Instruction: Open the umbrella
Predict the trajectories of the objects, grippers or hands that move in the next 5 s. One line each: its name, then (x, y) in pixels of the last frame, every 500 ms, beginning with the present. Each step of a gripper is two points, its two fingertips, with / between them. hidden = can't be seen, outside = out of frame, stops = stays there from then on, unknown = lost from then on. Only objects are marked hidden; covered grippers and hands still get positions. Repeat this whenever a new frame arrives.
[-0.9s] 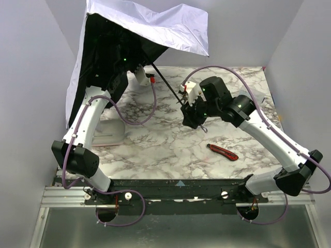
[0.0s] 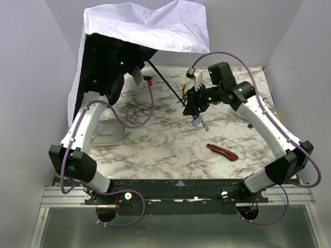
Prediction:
lavender umbrella with black lining: (131, 53) (133, 52) (132, 56) (134, 55) (137, 48) (137, 47) (135, 47) (139, 49) (150, 53) (157, 55) (187, 49)
robot's left gripper: (137, 42)/(136, 43) (137, 42)/(136, 44) (137, 49)/(136, 50) (135, 42)/(134, 45) (137, 36)/(136, 38) (136, 36)/(135, 38) (134, 33)/(133, 35) (140, 33)/(139, 34) (153, 39)/(152, 40) (157, 36)/(154, 41) (162, 43)/(158, 52)
robot's right gripper: (183, 113)/(188, 108) (189, 118)/(190, 116) (191, 120)/(192, 119) (193, 119)/(193, 118) (193, 115)/(193, 115) (193, 114)/(194, 113) (191, 114)/(191, 113) (182, 116)/(187, 109) (169, 99)/(174, 94) (170, 94)/(170, 94) (181, 86)/(181, 86)

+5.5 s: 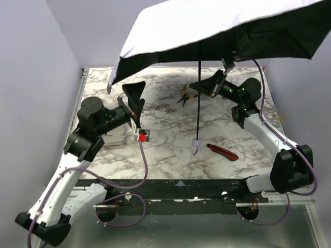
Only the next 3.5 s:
lavender umbrella with black lining: (217, 43) (213, 70) (208, 86) (210, 95) (212, 106) stops
robot's left gripper: (146, 83)/(146, 100) (132, 119)/(132, 139) (130, 146)/(127, 168) (135, 123)/(140, 150) (105, 74)/(128, 92) (96, 81)/(118, 86) (92, 87)/(112, 87) (93, 111)/(112, 114)
robot's right gripper: (190, 85)/(190, 85) (187, 110)/(187, 110) (186, 111)/(186, 111) (188, 111)/(188, 111) (189, 121)/(190, 120) (192, 126)/(197, 119) (205, 125)/(219, 118) (217, 129)/(234, 120)

